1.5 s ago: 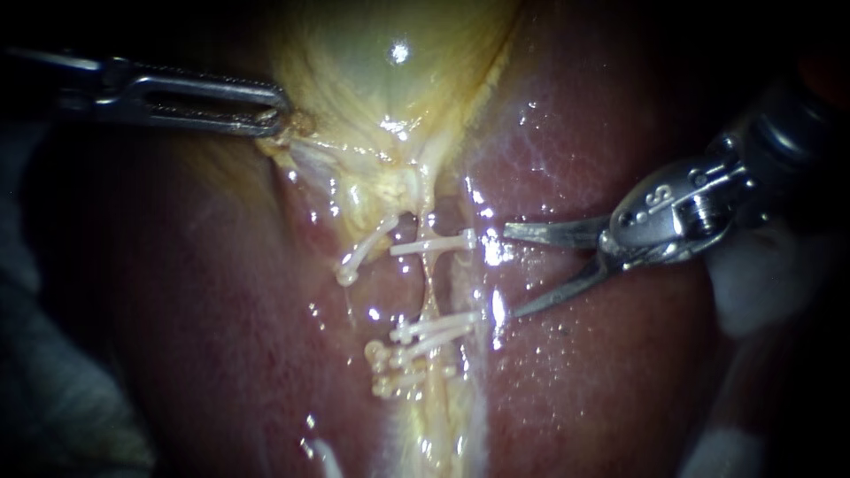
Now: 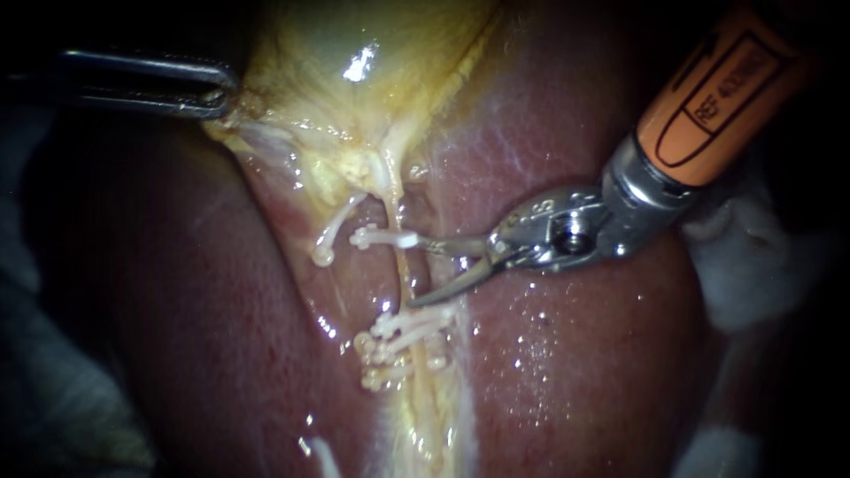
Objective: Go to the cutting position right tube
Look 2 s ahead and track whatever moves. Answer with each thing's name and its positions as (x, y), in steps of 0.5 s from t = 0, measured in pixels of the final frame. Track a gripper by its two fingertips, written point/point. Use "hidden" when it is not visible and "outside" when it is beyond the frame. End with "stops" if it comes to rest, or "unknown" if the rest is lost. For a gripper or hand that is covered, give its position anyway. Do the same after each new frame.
right gripper: (414, 246)/(408, 304) (372, 263)/(374, 318) (338, 279)/(346, 332) (318, 291)/(330, 344) (305, 295)/(321, 350)

